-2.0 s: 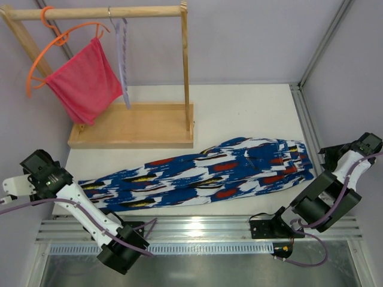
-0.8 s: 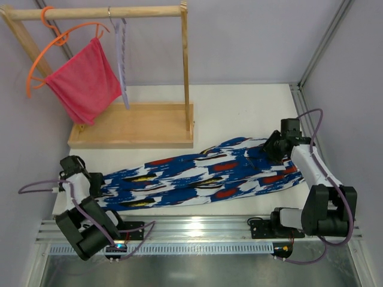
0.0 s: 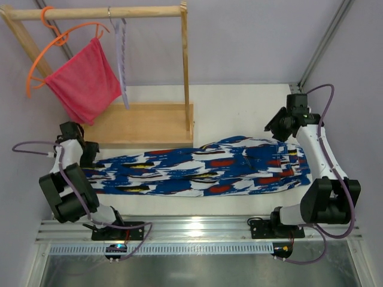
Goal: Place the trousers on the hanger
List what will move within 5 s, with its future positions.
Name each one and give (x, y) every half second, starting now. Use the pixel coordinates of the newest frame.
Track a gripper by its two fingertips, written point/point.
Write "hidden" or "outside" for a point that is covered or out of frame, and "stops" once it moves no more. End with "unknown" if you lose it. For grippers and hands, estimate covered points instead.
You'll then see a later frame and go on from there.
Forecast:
blue patterned trousers: (203, 169) (203, 169) (203, 169) (203, 169) (203, 169) (203, 169) (203, 169) (204, 170) (203, 175) stops
robot's left gripper: (96, 165)/(98, 153) (125, 163)/(133, 151) (131, 173)/(140, 161) (189, 161)/(203, 162) (213, 171)/(223, 179) (217, 176)/(225, 185) (219, 177)/(223, 181) (220, 174)/(220, 174) (220, 188)/(220, 188) (217, 195)/(217, 195) (222, 194)/(222, 194)
robot's right gripper: (266, 131)/(273, 137) (289, 160)/(294, 166) (287, 167)/(292, 175) (287, 170)/(292, 177) (297, 173)/(302, 181) (299, 170)/(303, 178) (300, 170)/(303, 174) (304, 171)/(305, 172) (306, 184)/(306, 185) (289, 172)/(292, 178) (254, 174)/(254, 174)

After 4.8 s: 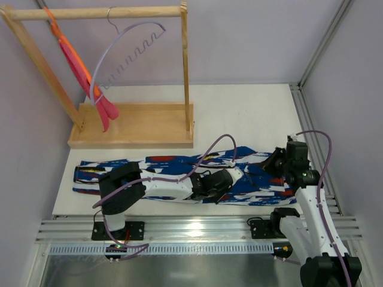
blue patterned trousers: (202, 178) (205, 178) (208, 172) (210, 169) (210, 170) (211, 171) (212, 171) (213, 172) (214, 172) stops
robot's left gripper: (220, 195)/(220, 195) (223, 193)/(223, 193) (226, 185)/(226, 185) (227, 178)/(227, 178) (228, 183)/(228, 183) (229, 189)/(229, 189) (232, 189)/(232, 189) (233, 189)/(233, 189) stops
robot's right gripper: (259, 166)/(259, 166) (249, 193)/(249, 193) (244, 195)/(244, 195) (245, 186)/(245, 186) (248, 182)/(248, 182) (250, 181)/(252, 183) (262, 180)/(268, 187) (266, 179)/(271, 185) (265, 180)/(271, 188) (272, 183)/(272, 183) (275, 188)/(282, 194)

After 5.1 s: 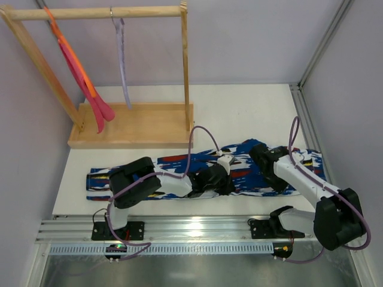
robot's left gripper: (234, 189)/(234, 189) (232, 191)/(232, 191) (203, 164)/(213, 165) (107, 173)/(119, 158) (96, 196)/(101, 185) (100, 184)/(103, 178) (97, 175)/(102, 163) (92, 177)/(96, 163) (91, 176)/(96, 160) (89, 179)/(94, 166) (89, 174)/(92, 166)
robot's right gripper: (275, 186)/(283, 192) (285, 170)/(289, 174) (273, 156)/(279, 161) (189, 161)/(195, 159) (172, 178)/(176, 174) (178, 179)/(183, 175) (172, 177)/(177, 173) (164, 183)/(168, 178) (167, 178)/(167, 178) (166, 181)/(166, 180) (165, 181)/(165, 181)

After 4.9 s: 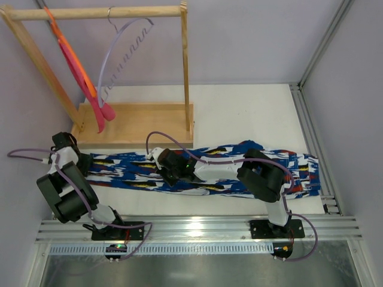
robot's left gripper: (89, 174)/(92, 165) (90, 174)/(92, 169) (89, 169)/(89, 169) (86, 172)/(86, 172) (88, 186)/(88, 185) (76, 177)/(79, 169) (91, 182)/(92, 180) (89, 183)/(90, 181) (86, 178)/(87, 170) (96, 171)/(97, 163) (95, 170)/(96, 163)
robot's right gripper: (165, 181)/(165, 181) (165, 182)/(165, 181) (165, 182)/(165, 182) (163, 181)/(164, 181) (163, 196)/(164, 195) (171, 185)/(176, 182) (229, 169)/(235, 171) (274, 185)/(277, 191) (281, 149)/(289, 161) (310, 160)/(316, 175) (305, 161)/(312, 175)

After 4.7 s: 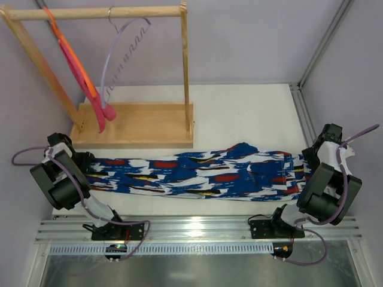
robot's left gripper: (95, 170)/(96, 163) (95, 170)/(96, 163) (95, 170)/(96, 165) (95, 171)/(96, 166) (95, 171)/(96, 166) (95, 171)/(96, 166) (92, 170)/(93, 163) (83, 168)/(88, 156) (97, 164)/(100, 158) (104, 169)/(104, 167) (103, 169)/(104, 168)
robot's right gripper: (307, 162)/(314, 176) (306, 157)/(314, 170) (304, 158)/(311, 168) (314, 165)/(314, 165) (309, 159)/(314, 168) (303, 183)/(309, 191) (298, 181)/(304, 190) (296, 183)/(300, 190) (294, 178)/(298, 184) (299, 182)/(300, 182) (302, 195)/(303, 195)

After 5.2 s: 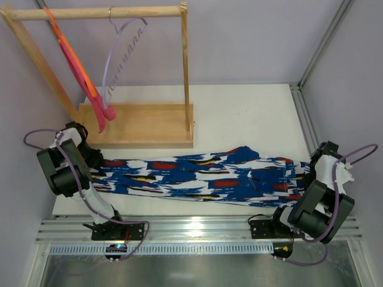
blue patterned trousers: (207, 178) (207, 178) (206, 178) (207, 178) (212, 177) (215, 177) (218, 177) (217, 174) (207, 168) stops
robot's left gripper: (101, 171)/(103, 167) (84, 177)/(87, 163) (79, 193)/(82, 179) (81, 182)/(81, 182) (113, 151)/(114, 150) (161, 182)/(164, 181) (166, 159)/(178, 156) (155, 168)/(165, 161) (143, 171)/(152, 162) stops
robot's right gripper: (307, 193)/(309, 197) (250, 144)/(259, 150) (243, 163)/(251, 169) (247, 157)/(256, 163) (248, 144)/(259, 152) (250, 160)/(261, 168) (252, 176)/(262, 182) (242, 175)/(253, 179) (235, 161)/(246, 165) (242, 175)/(250, 182) (237, 179)/(240, 183)

